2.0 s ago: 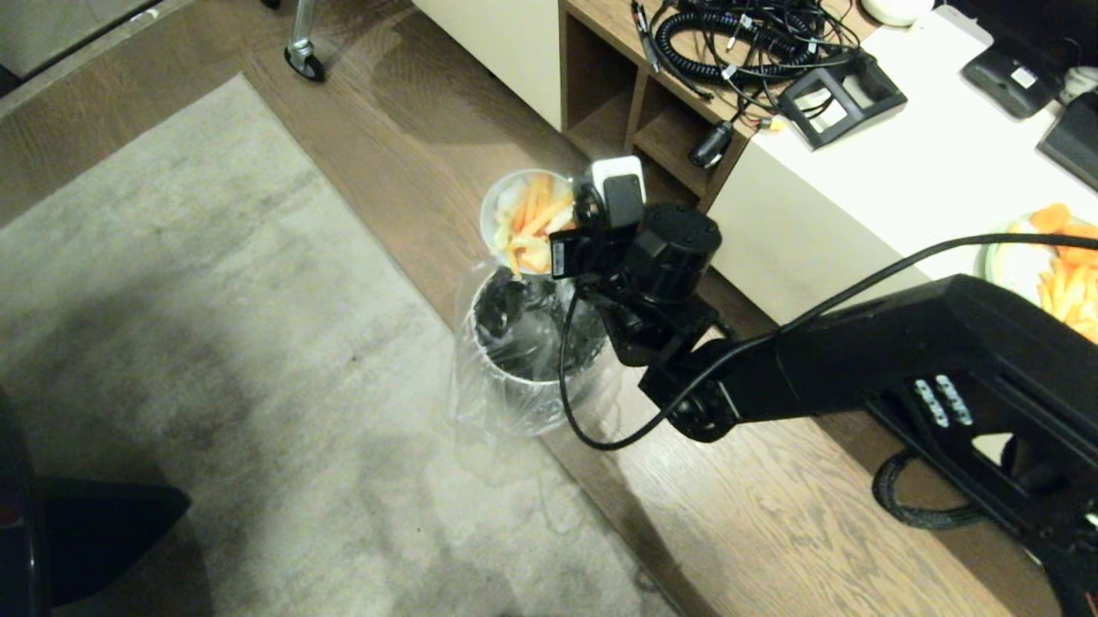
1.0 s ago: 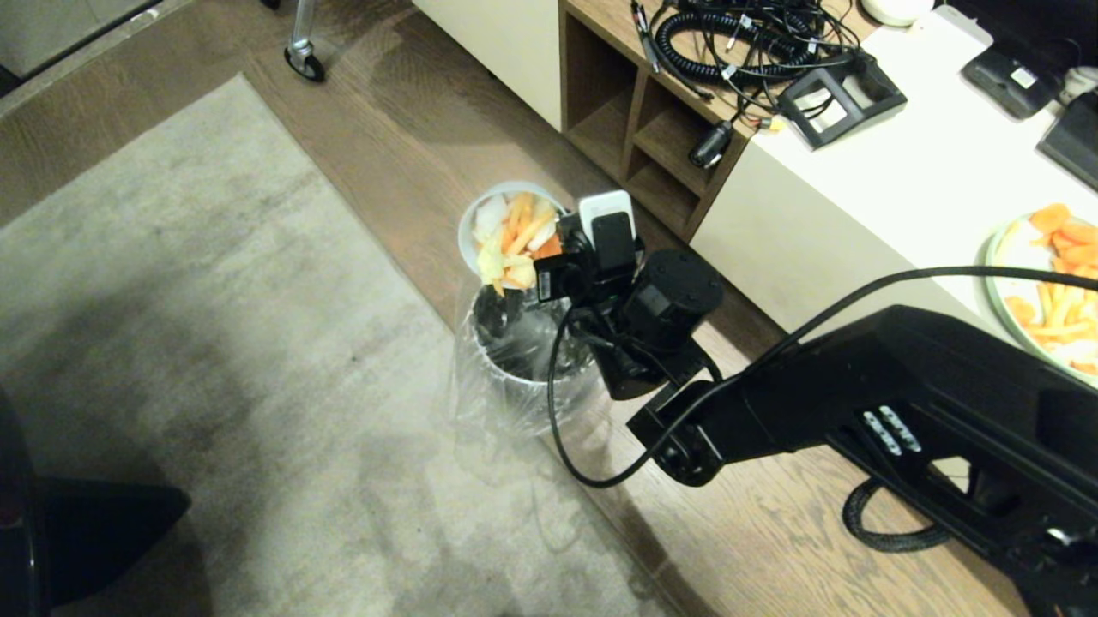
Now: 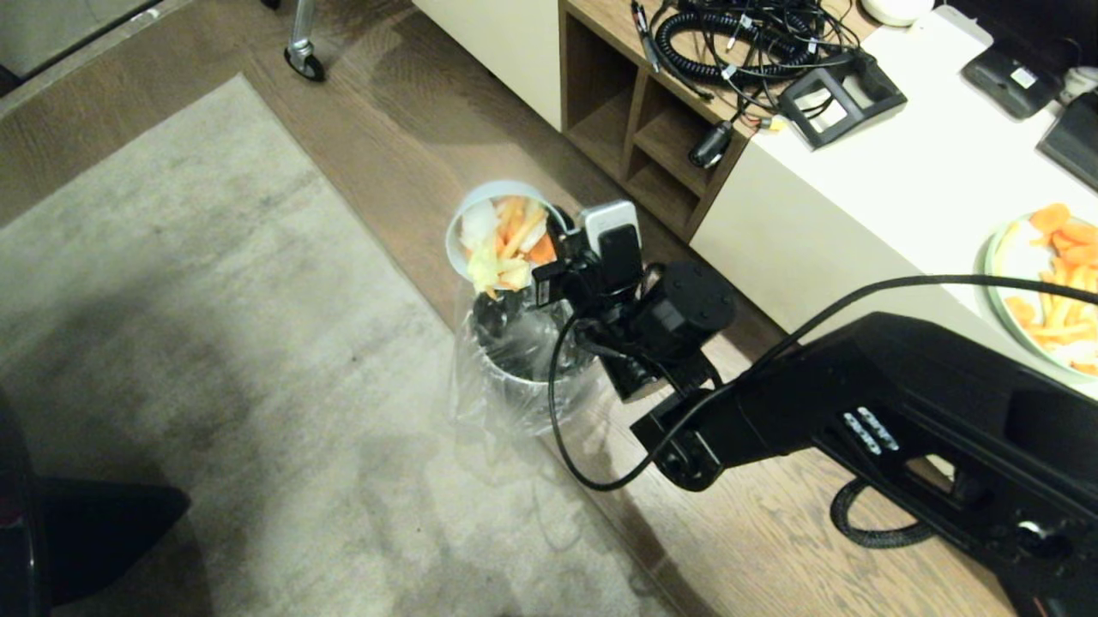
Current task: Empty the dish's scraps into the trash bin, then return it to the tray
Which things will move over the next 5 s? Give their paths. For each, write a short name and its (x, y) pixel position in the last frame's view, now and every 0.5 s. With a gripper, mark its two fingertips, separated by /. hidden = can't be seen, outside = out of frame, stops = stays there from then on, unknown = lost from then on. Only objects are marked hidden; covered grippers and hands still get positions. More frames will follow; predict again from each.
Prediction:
light blue bowl: (504, 235) (507, 246) (510, 243) (507, 233) (498, 230) (497, 220) (495, 210) (490, 200) (484, 195) (475, 196) (467, 178)
orange and white vegetable scraps: (506, 245) (508, 256) (511, 253) (508, 245) (498, 243) (495, 236) (495, 227) (492, 217) (488, 212) (482, 215) (478, 200)
robot's right gripper: (547, 211)/(551, 210) (543, 219)/(546, 217) (549, 221)/(552, 219) (542, 206)/(545, 204) (534, 201)/(537, 199) (527, 192)/(530, 190) (525, 171)/(528, 169) (520, 163)/(523, 161) (515, 155)/(518, 153) (505, 150)/(508, 147) (495, 125)/(498, 122)

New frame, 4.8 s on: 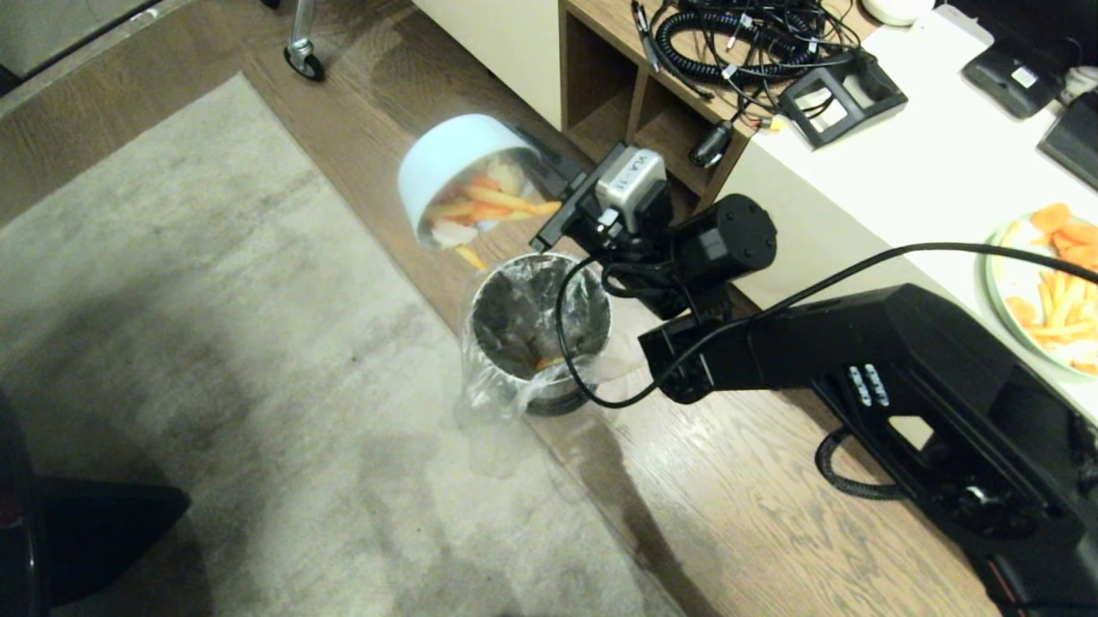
light blue bowl: (470, 182) (463, 172) (456, 161) (462, 155) (468, 150) (471, 143) (466, 121) (458, 90) (448, 69) (453, 75) (473, 103)
orange and white vegetable scraps: (479, 202) (477, 197) (475, 190) (501, 257) (527, 324) (539, 358) stops
robot's right gripper: (500, 129)/(503, 126) (492, 116)/(495, 112) (487, 98)/(491, 94) (473, 119)/(476, 114) (488, 106)/(491, 101) (505, 88)/(508, 85) (502, 57)/(505, 53) (493, 29)/(497, 24) outside outside (463, 48)/(467, 42)

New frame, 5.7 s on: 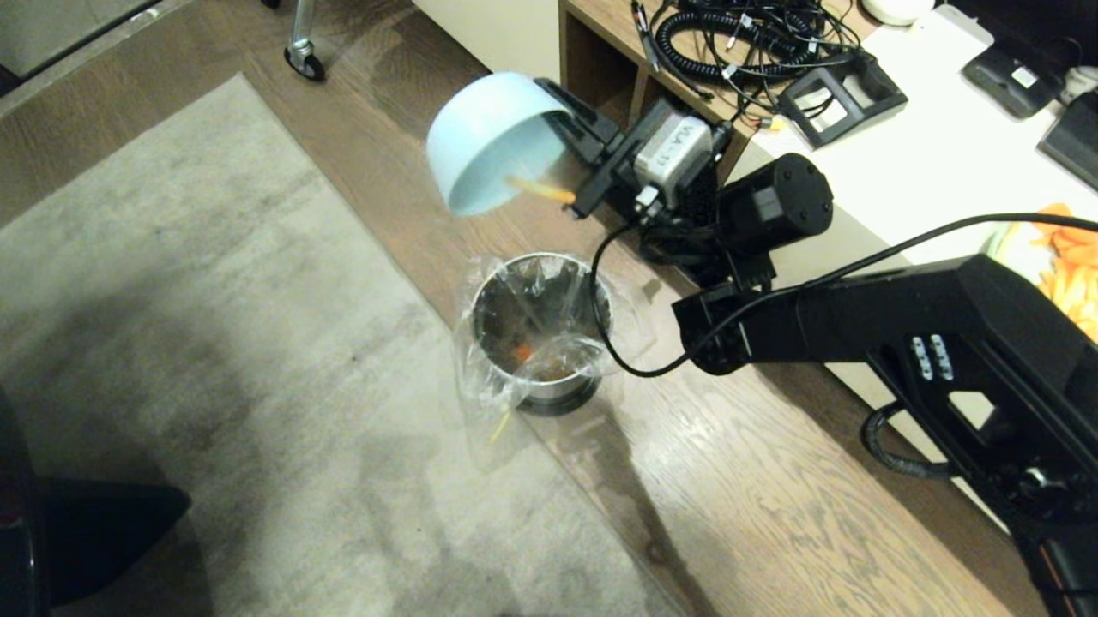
light blue bowl: (501, 144) (518, 173) (535, 203) (550, 229) (557, 244) (563, 259) (563, 262) (589, 207) (676, 226) (737, 286) (799, 345)
robot's right gripper: (531, 86)/(534, 82) (574, 59)/(578, 57) (577, 103)/(581, 101) (576, 201)/(579, 199) (568, 229)/(570, 226) (572, 221)/(574, 218) (577, 220)/(578, 217) (618, 160)/(621, 157) (706, 187)/(709, 185) (758, 230)/(762, 228) (827, 316)/(831, 315)

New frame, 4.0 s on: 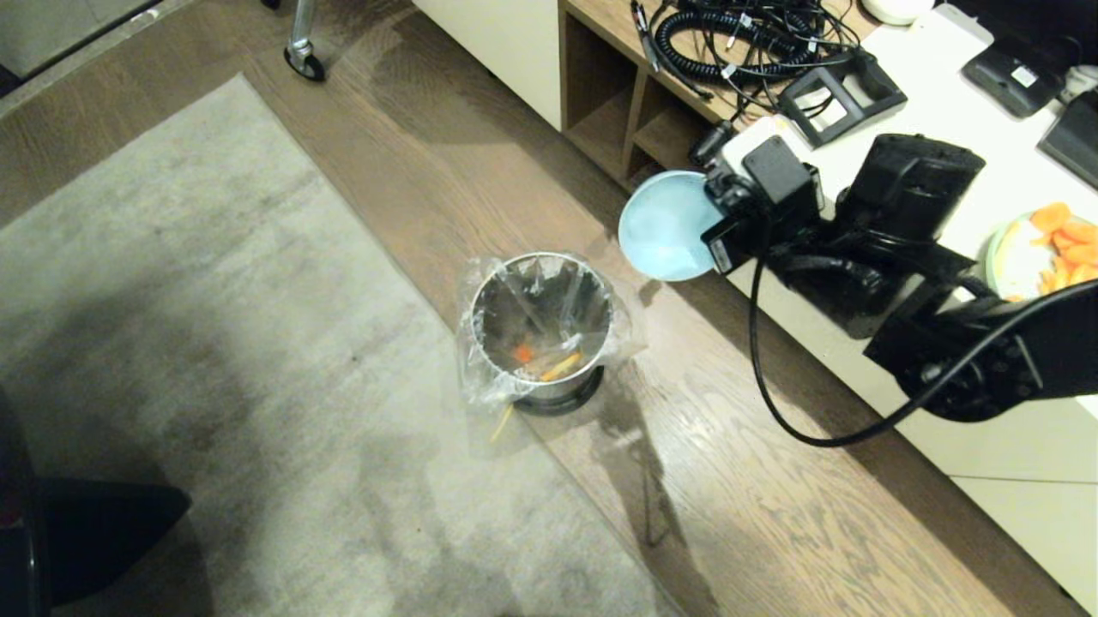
light blue bowl: (676, 226) (737, 286) (799, 345) (887, 375) (982, 398) (1030, 468) (1035, 554) (1044, 611) (1056, 610) stops
robot's right gripper: (706, 187)/(709, 185) (758, 230)/(762, 228) (827, 316)/(831, 315) (929, 371)/(933, 371) (1041, 385)/(1046, 386) outside outside outside outside stops

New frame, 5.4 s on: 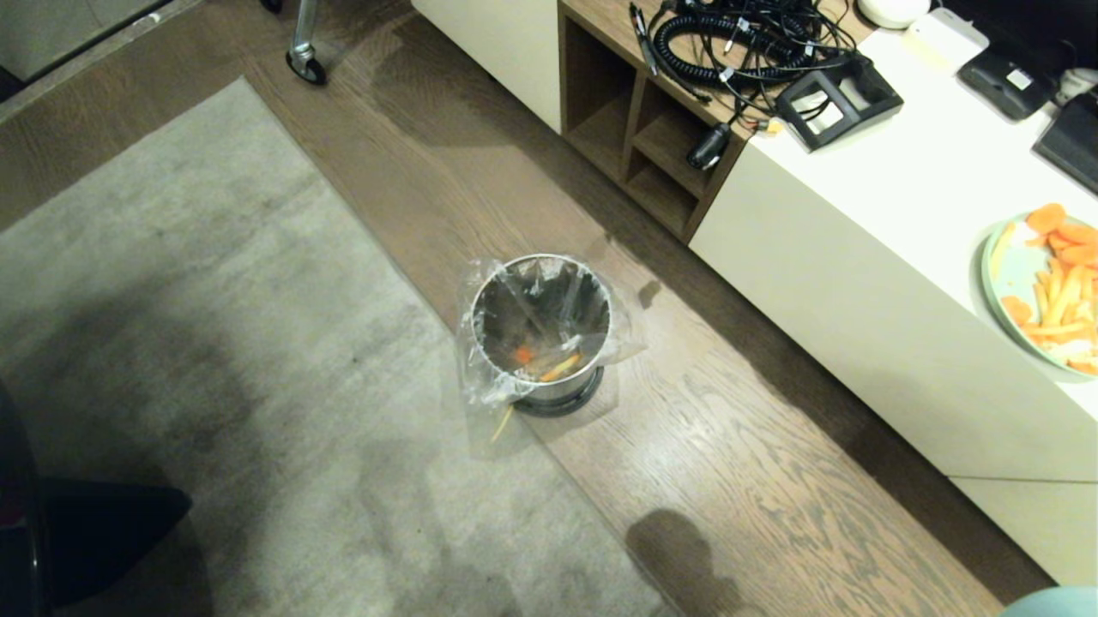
orange and white vegetable scraps: (544, 362) (544, 362) (544, 362) (547, 380) (550, 399) (554, 417) (556, 437) (557, 457) (557, 470) stops

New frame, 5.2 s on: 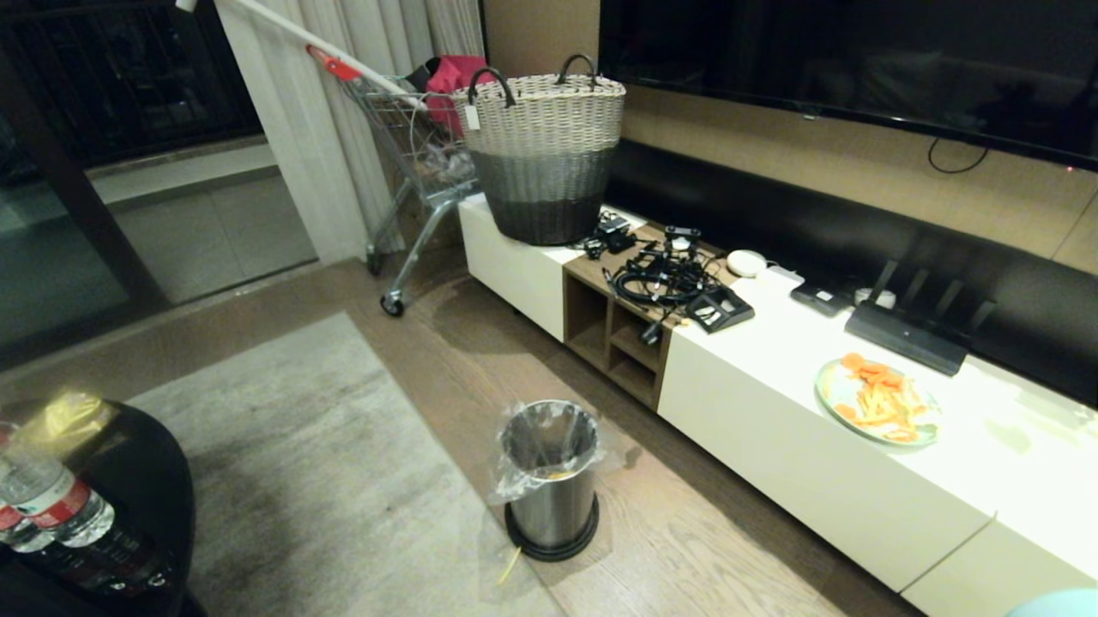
orange and white vegetable scraps: (556, 476) (588, 476) hidden hidden hidden hidden hidden hidden hidden hidden hidden

